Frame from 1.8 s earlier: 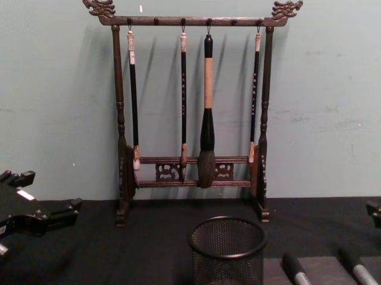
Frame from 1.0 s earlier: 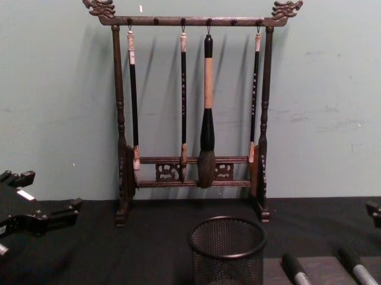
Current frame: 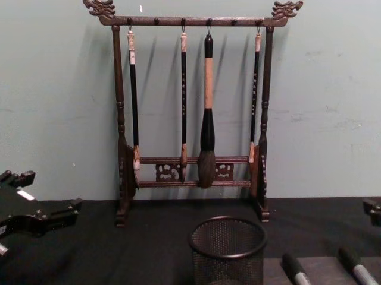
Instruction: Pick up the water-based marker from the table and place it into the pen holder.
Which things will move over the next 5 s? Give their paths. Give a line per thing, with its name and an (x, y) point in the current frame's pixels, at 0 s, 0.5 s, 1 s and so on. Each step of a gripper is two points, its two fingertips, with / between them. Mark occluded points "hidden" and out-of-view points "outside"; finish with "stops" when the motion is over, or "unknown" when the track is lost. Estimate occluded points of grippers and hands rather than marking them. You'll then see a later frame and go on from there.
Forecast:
grey marker with black cap: (364, 276) (364, 276) (364, 276) (364, 276) (364, 276) (364, 276) (364, 276) (364, 276) (362, 275) (359, 267) (356, 258)
robot's right gripper: (369, 205)/outside (353, 221)/outside (344, 251)/outside (344, 270)/outside (344, 280)/outside (341, 282)/outside (340, 284)/(379, 267) (340, 284)/(379, 267) (348, 279)/(370, 270) (357, 277)/(365, 273) (356, 269)/(364, 266)

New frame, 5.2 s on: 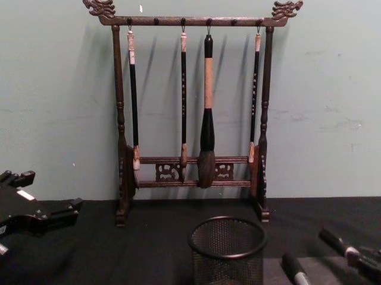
grey marker with black cap: (354, 255) (345, 234) (336, 214) (322, 196) (287, 183) (247, 175) (218, 177) (200, 180) (205, 201) (221, 255) (215, 254)
robot's right gripper: (353, 257)/(362, 254) (349, 229)/(357, 226) (341, 210)/(348, 207) (321, 197)/(329, 193) (286, 183)/(294, 179) (244, 174)/(252, 170) (208, 181)/(216, 176) (193, 181)/(201, 176) (190, 181)/(203, 174) (181, 186)/(211, 169) (178, 189)/(216, 167)

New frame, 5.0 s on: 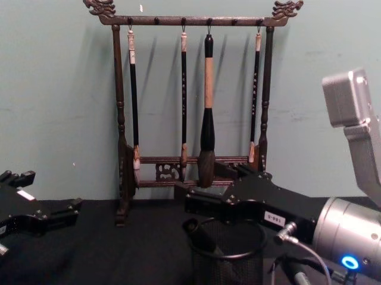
robot's right gripper: (178, 189)/(216, 167) (204, 184)/(243, 163) (250, 180)/(293, 161) (280, 188)/(326, 171) (287, 209)/(332, 192) (283, 239)/(326, 223) (277, 266)/(319, 249) (277, 276)/(319, 259) (277, 284)/(319, 266) outside/(318, 269) outside/(316, 269)

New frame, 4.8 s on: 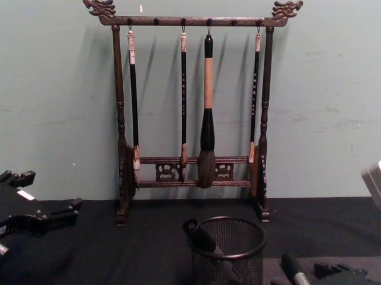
grey marker with black cap: (302, 281) (301, 281) (299, 282) (296, 277) (294, 264) (296, 241) (297, 218) (295, 196) (274, 182) (245, 170) (227, 172)
robot's right gripper: outside/(317, 269) (282, 284)/(310, 271) (292, 280)/(303, 275) (292, 280)/(301, 276) (289, 258)/(299, 254) (289, 234)/(299, 230) (293, 215)/(303, 211) (289, 194)/(299, 190) (266, 178)/(276, 175) (237, 167)/(246, 163) (219, 170)/(228, 165)

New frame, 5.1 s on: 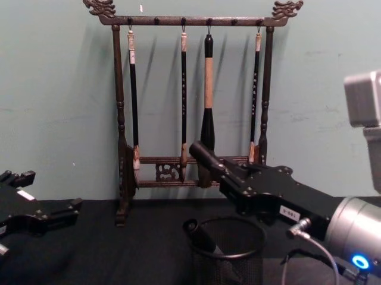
grey marker with black cap: (223, 173) (205, 173) (197, 175) (210, 211) (219, 234) (223, 236) stops
robot's right gripper: (215, 170)/(224, 166) (197, 170)/(206, 166) (189, 171)/(198, 166) (189, 171)/(199, 166) (179, 175)/(206, 161) (181, 180)/(221, 160) (218, 175)/(260, 157) (249, 168)/(294, 152) (276, 195)/(323, 180) (294, 226)/(343, 211) (304, 245)/(351, 231)

